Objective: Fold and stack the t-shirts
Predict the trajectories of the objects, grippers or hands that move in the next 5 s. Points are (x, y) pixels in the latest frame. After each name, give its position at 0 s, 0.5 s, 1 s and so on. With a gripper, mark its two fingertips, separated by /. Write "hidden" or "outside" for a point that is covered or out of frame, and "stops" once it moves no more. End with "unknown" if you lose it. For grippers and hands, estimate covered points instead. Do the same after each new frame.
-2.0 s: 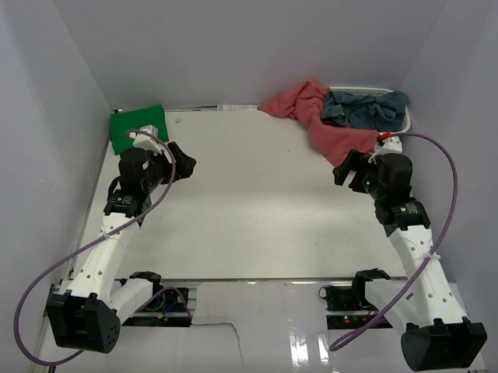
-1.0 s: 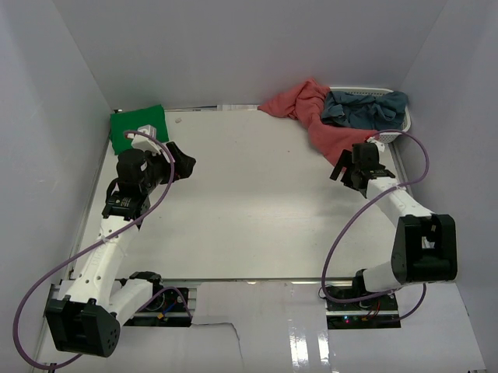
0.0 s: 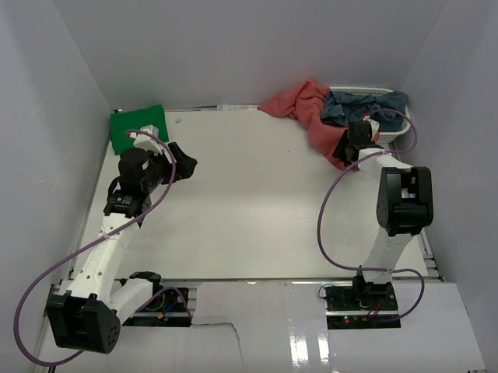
red t-shirt: (322, 121) (322, 121) (320, 121) (320, 119) (314, 143) (310, 198) (304, 220) (299, 216) stops
dark blue t-shirt: (364, 110) (364, 110) (364, 110) (361, 109) (361, 117) stops
robot's left gripper: (174, 165)/(195, 161) (173, 165)/(195, 160) (173, 165)/(195, 160) (173, 165)/(195, 160) (173, 165)/(195, 161) (174, 165)/(195, 161) (174, 165)/(196, 161) (174, 165)/(196, 161) (173, 167)/(195, 162) (161, 175)/(182, 165) (149, 180)/(168, 166)
robot's right gripper: (340, 156)/(354, 162) (341, 161)/(349, 165) (341, 158)/(341, 158) (335, 101)/(335, 101) (340, 80)/(340, 80) (338, 98)/(338, 98) (324, 132)/(324, 132) (324, 129)/(345, 132) (272, 173)/(294, 165) (262, 225)/(278, 211) (257, 238)/(268, 224)

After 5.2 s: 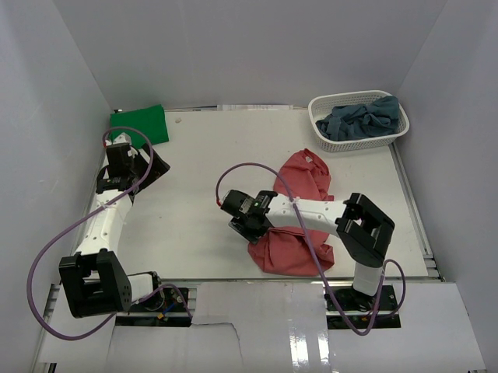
robot's left gripper: (149, 180)/(168, 166) (149, 180)/(168, 166) (149, 180)/(168, 166) (149, 180)/(168, 166) (151, 180)/(170, 166) (173, 171)/(193, 165) (238, 191)/(253, 200) (276, 207)/(294, 216) (284, 215)/(308, 213) (294, 219)/(317, 217) (302, 222)/(322, 219)
robot's right gripper: (256, 236)/(266, 223) (257, 231)/(264, 222) (256, 229)/(263, 220) (256, 228)/(259, 224) (257, 217)/(257, 217) (263, 123)/(263, 123) (297, 110)/(297, 110) (292, 115)/(292, 115) (292, 119)/(292, 119) stops

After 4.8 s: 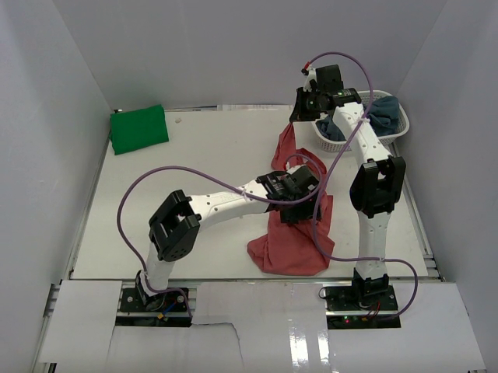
red t-shirt: (296, 211) (296, 211) (296, 211) (294, 210) (291, 207) (281, 201) (266, 173) stops
robot's left gripper: (298, 222)/(320, 219) (306, 221)/(320, 219) (309, 225)/(318, 224) (312, 228)/(312, 228) (278, 210)/(278, 210) (247, 178)/(247, 178) (222, 147)/(234, 144) (224, 144)/(245, 144) (246, 198)/(266, 202) (244, 191)/(263, 196) (245, 189)/(262, 193)
robot's right gripper: (291, 119)/(291, 119) (291, 119)/(291, 119) (290, 119)/(290, 119) (290, 119)/(290, 119) (294, 125)/(294, 125) (303, 122)/(303, 122) (310, 111)/(310, 111) (306, 117)/(306, 117) (306, 119)/(306, 119) stops

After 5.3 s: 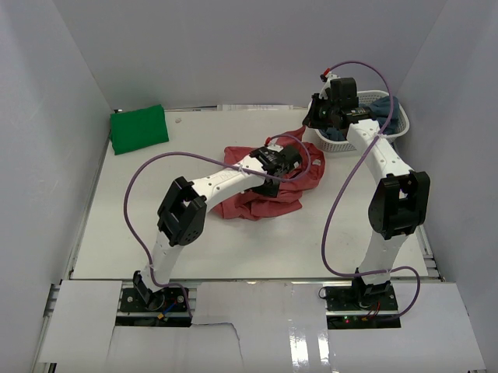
red t-shirt: (266, 176) (266, 176) (266, 176) (266, 176) (266, 176) (266, 177) (266, 177) (266, 175) (268, 168) (275, 172) (284, 186)
robot's left gripper: (248, 190)/(263, 194) (252, 196)/(262, 199) (253, 197)/(257, 198) (252, 198)/(257, 199) (253, 197)/(259, 199) (252, 193)/(257, 195) (254, 194)/(254, 194) (251, 169)/(251, 169) (204, 165)/(204, 165) (180, 144)/(180, 144) (155, 138)/(155, 138)
robot's right gripper: (305, 122)/(305, 122) (305, 122)/(305, 122) (305, 122)/(305, 122) (305, 123)/(305, 123) (304, 123)/(304, 123) (303, 125)/(303, 125) (303, 125)/(303, 125) (303, 124)/(303, 124) (320, 98)/(320, 98) (346, 104)/(346, 104) (403, 100)/(403, 100)

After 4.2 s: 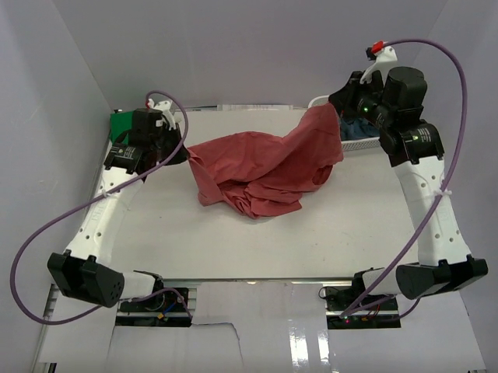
red t-shirt: (269, 164) (279, 178) (288, 192) (292, 206) (289, 217) (307, 230) (308, 258) (268, 252) (251, 249) (249, 248) (247, 240)
robot's left gripper: (190, 155)/(190, 155) (172, 145)/(172, 145) (127, 135)/(127, 135) (105, 137)/(105, 137) (92, 140)/(92, 140) (56, 144)/(56, 144) (52, 153)/(52, 153) (120, 159)/(120, 159) (159, 168)/(159, 168) (172, 161)/(172, 161) (168, 154)/(168, 154)
robot's right gripper: (331, 96)/(331, 96) (367, 104)/(367, 104) (444, 117)/(444, 117) outside outside outside outside (391, 115)/(391, 115) (323, 141)/(323, 141) (309, 135)/(309, 135) (301, 123)/(301, 123)

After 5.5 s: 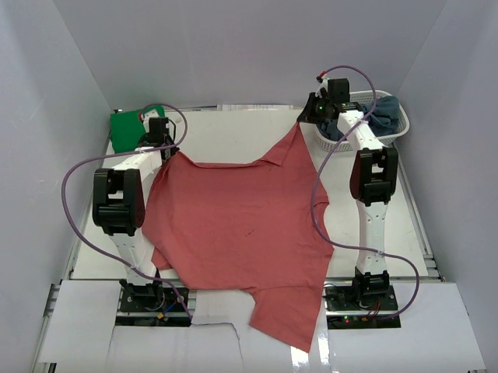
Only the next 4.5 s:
red t-shirt: (244, 229) (243, 223) (243, 216) (242, 211) (235, 208) (232, 205) stops
robot's left gripper: (168, 150)/(168, 150) (167, 146)/(167, 146) (169, 140)/(169, 140) (167, 136)/(167, 136) (151, 140)/(151, 140) (154, 140)/(154, 140) (154, 140)/(154, 140) (155, 132)/(155, 132) (154, 139)/(154, 139) (158, 140)/(158, 140)
robot's right gripper: (299, 119)/(299, 119) (304, 117)/(304, 117) (306, 115)/(306, 115) (304, 117)/(304, 117) (299, 118)/(299, 118) (301, 114)/(301, 114) (304, 110)/(304, 110) (308, 109)/(308, 109) (308, 111)/(308, 111) (301, 113)/(301, 113)

